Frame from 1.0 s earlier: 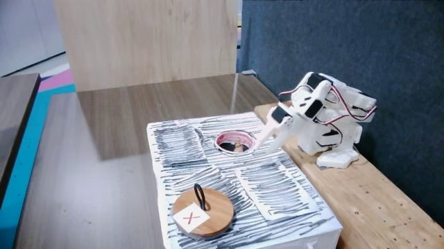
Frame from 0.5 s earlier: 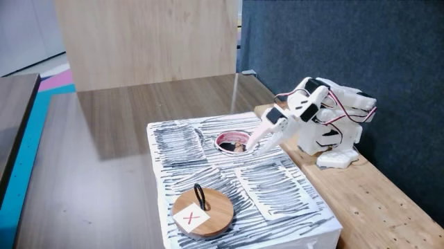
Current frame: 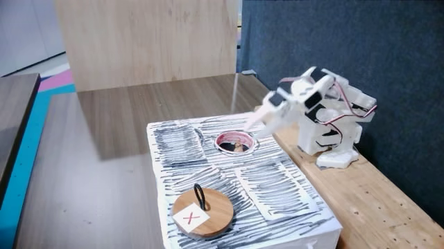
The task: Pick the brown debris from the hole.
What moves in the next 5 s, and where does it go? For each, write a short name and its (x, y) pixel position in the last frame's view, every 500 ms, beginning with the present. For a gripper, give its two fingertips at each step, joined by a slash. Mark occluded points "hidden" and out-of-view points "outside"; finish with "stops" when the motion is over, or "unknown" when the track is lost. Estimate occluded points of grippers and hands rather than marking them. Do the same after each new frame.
gripper: (251, 138)/(246, 133) (236, 109)/(230, 103) (224, 97)/(216, 94) (228, 87)/(220, 82) (247, 128)/(239, 128) (242, 131)/(233, 132) (237, 129)/(222, 130) (237, 129)/(221, 130) (243, 131)/(228, 132) (250, 139)/(235, 142) (243, 145)/(227, 148)

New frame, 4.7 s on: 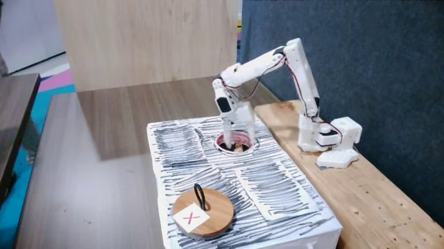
brown debris: (239, 148) (239, 148) (232, 146) (227, 145) (227, 145) (226, 144) (223, 142) (220, 140) (219, 145) (230, 157) (238, 163)
gripper: (252, 144)/(237, 147) (239, 142)/(223, 145) (225, 140)/(209, 140) (228, 143)/(213, 144) (236, 148)/(221, 149) (236, 148)/(234, 148) (236, 147)/(236, 147) (222, 136)/(222, 136) (219, 125)/(219, 125) (242, 143)/(242, 143) (243, 144)/(243, 144)

